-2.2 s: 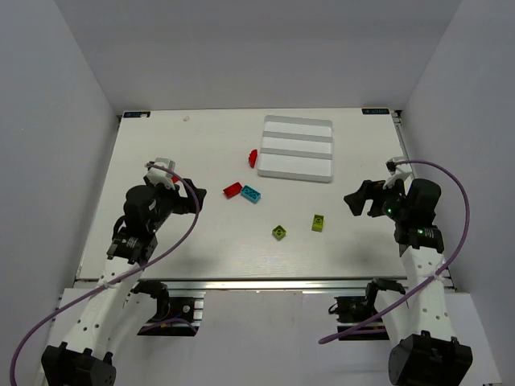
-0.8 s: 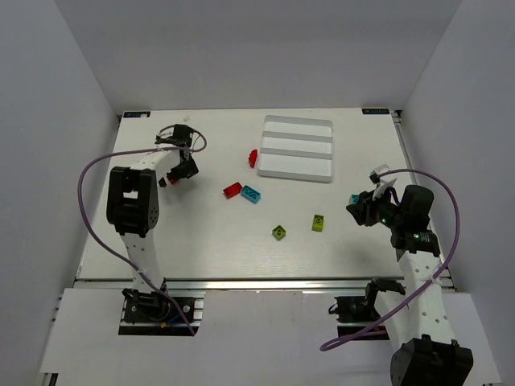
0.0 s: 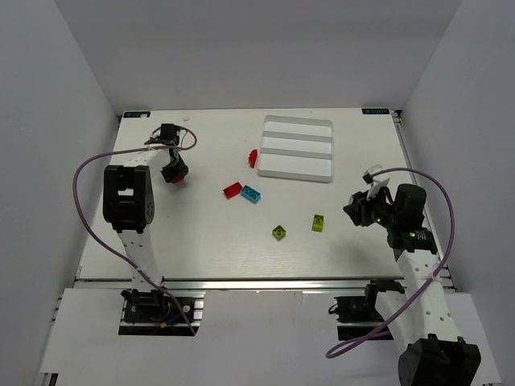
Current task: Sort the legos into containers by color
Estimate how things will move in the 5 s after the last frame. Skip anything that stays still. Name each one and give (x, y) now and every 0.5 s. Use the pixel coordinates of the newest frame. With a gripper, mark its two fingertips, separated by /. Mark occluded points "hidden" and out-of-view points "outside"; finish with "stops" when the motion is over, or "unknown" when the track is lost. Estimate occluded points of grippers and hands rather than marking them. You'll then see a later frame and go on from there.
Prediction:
small red square brick: (177, 179) (227, 160) (272, 152) stops
red rectangular brick: (233, 190) (233, 190) (233, 190) (233, 190) (233, 190) (233, 190) (233, 190) hidden hidden (275, 146) (278, 164)
robot's left gripper: (173, 181)/(181, 177) (233, 150)/(240, 148) (269, 160)/(281, 159) (268, 155)/(268, 155) (223, 183)/(241, 180) (222, 181)/(238, 191) (225, 181)/(238, 193) (228, 188)/(233, 194) (244, 160)/(251, 165) (271, 148)/(279, 155) (269, 150)/(271, 151)
robot's right gripper: (344, 207)/(352, 203) (341, 208)/(348, 204) (341, 209)/(348, 205) (333, 214)/(338, 209) (324, 219)/(328, 215) stops

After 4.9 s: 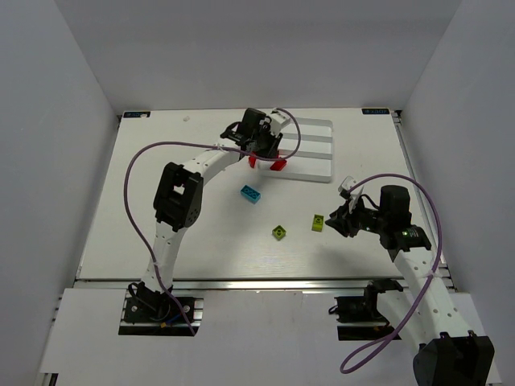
red rounded brick: (253, 158) (253, 158) (253, 158) (253, 158) (253, 158) (253, 158) (253, 158) hidden hidden (266, 162) (267, 162)
robot's left gripper: (272, 151)/(276, 155) (248, 142)/(260, 149) (243, 143)/(256, 149) (243, 149)/(256, 155) (245, 153)/(256, 158) (246, 155)/(255, 159) (247, 159)/(255, 162) (241, 158)/(247, 161) (258, 148)/(264, 152) (263, 149)/(275, 156) (207, 166)/(228, 171)
robot's right gripper: (325, 221)/(329, 216) (325, 221)/(328, 216) (324, 221)/(328, 216) (324, 221)/(328, 216) (324, 221)/(328, 216) (324, 221)/(328, 216) (324, 221)/(328, 216) (324, 221)/(328, 216) (324, 222)/(328, 216) (321, 227)/(328, 215) (301, 230)/(303, 224)

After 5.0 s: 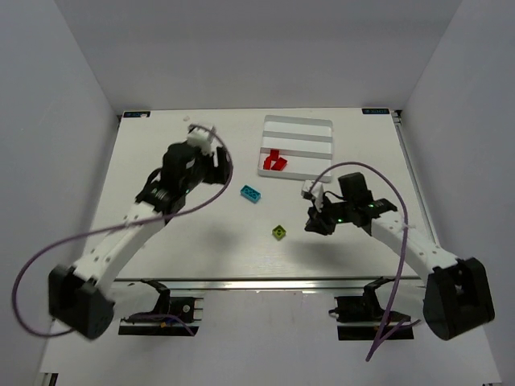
lime square brick: (278, 232) hidden hidden hidden hidden (306, 142) (303, 142) (303, 142) (303, 142) (303, 142) hidden
robot's left gripper: (212, 161)/(232, 166) (179, 190)/(203, 193) (179, 190)/(203, 193) (189, 190)/(212, 195) (197, 192)/(219, 199) (214, 194)/(233, 204) (265, 209)/(275, 212) (311, 224)/(332, 229) (309, 223)/(321, 226) (303, 204)/(312, 206) (294, 132)/(302, 136)
robot's right gripper: (304, 229)/(306, 225) (276, 241)/(288, 224) (275, 234)/(279, 230) (284, 180)/(291, 174) (302, 137)/(310, 135) (300, 140)/(313, 138) (321, 153)/(321, 153) (357, 168)/(376, 168) (364, 173)/(379, 173) (370, 176)/(370, 176) (368, 179)/(368, 179)

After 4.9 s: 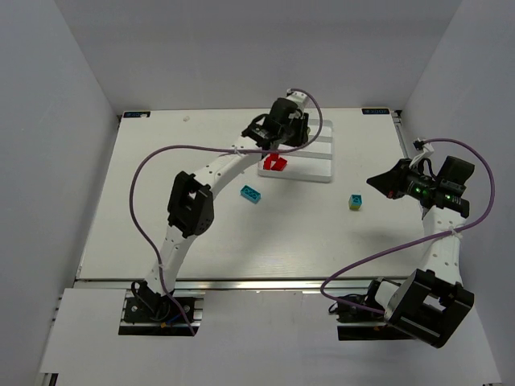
lime square brick: (354, 205) (354, 205) (354, 205) (354, 205) (354, 205) (354, 205) (354, 205) (354, 205) (318, 210) (304, 221) (300, 222)
teal square brick: (356, 200) (356, 200) (356, 200) (356, 200) (356, 200) (356, 200) (356, 200) (356, 200) (322, 205) (310, 217) (308, 221)
robot's left gripper: (298, 137)/(307, 140) (289, 137)/(294, 144) (283, 140)/(289, 147) (279, 135)/(285, 140) (232, 158)/(253, 162) (202, 192)/(225, 196) (201, 193)/(224, 198) (207, 194)/(229, 200) (261, 220)/(270, 226) (295, 221)/(299, 218) (303, 221)/(307, 213)
robot's right gripper: (368, 179)/(368, 179) (367, 180)/(367, 180) (369, 181)/(369, 181) (363, 184)/(368, 182) (355, 202)/(374, 198) (350, 194)/(368, 195) (349, 197)/(365, 197) (352, 200)/(360, 199) (319, 202)/(323, 199) (308, 226)/(306, 218) (307, 225)/(307, 215)

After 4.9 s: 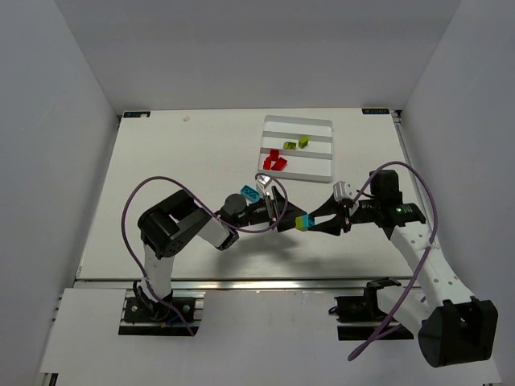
lime square brick: (300, 223) (300, 212) (302, 204) (300, 190) (299, 185) (303, 180) (303, 178) (303, 176) (299, 176) (286, 163) (276, 148)
teal square brick: (307, 222) (309, 210) (311, 201) (309, 187) (309, 183) (311, 178) (311, 176) (311, 175) (312, 173) (321, 150) (329, 131)
robot's left gripper: (303, 222)/(307, 214) (300, 203)/(301, 196) (303, 179)/(300, 174) (305, 175)/(301, 171) (303, 174)/(297, 171) (303, 176)/(297, 172) (305, 177)/(300, 174) (307, 178)/(303, 175) (306, 178)/(303, 175) (276, 166)/(275, 164) (271, 150)/(278, 151)
robot's right gripper: (307, 226)/(307, 216) (308, 214)/(308, 204) (310, 205)/(309, 194) (309, 192)/(308, 181) (309, 188)/(308, 177) (312, 183)/(311, 171) (312, 181)/(311, 169) (311, 179)/(310, 168) (310, 180)/(310, 169) (320, 159)/(323, 149) (328, 130)/(335, 128)

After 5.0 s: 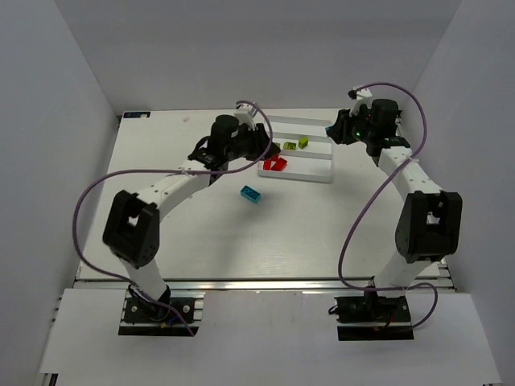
lime square brick: (275, 147) hidden (280, 137) hidden hidden (272, 142) stops
teal square brick: (330, 130) (320, 118) (316, 121) (316, 130) (316, 130) (316, 130) (316, 130) (316, 130) (316, 130) hidden hidden
teal rectangular brick: (250, 194) (250, 194) (250, 194) (250, 194) (250, 194) (250, 194) (250, 194) (250, 192) (252, 178) hidden hidden
robot's left gripper: (271, 148)/(279, 149) (273, 146)/(281, 148) (276, 138)/(284, 140) (278, 132)/(286, 134) (274, 135)/(286, 137) (267, 133)/(267, 133) (183, 178)/(204, 177) (173, 194)/(195, 195) stops
robot's right gripper: (328, 131)/(335, 129) (320, 116)/(326, 116) (314, 121)/(322, 121) (325, 132)/(325, 132) (335, 142)/(345, 138) (309, 177)/(311, 175) (261, 206)/(272, 192) (249, 204)/(257, 194) (254, 190)/(258, 184) (308, 128)/(315, 124) (312, 130)/(319, 126)

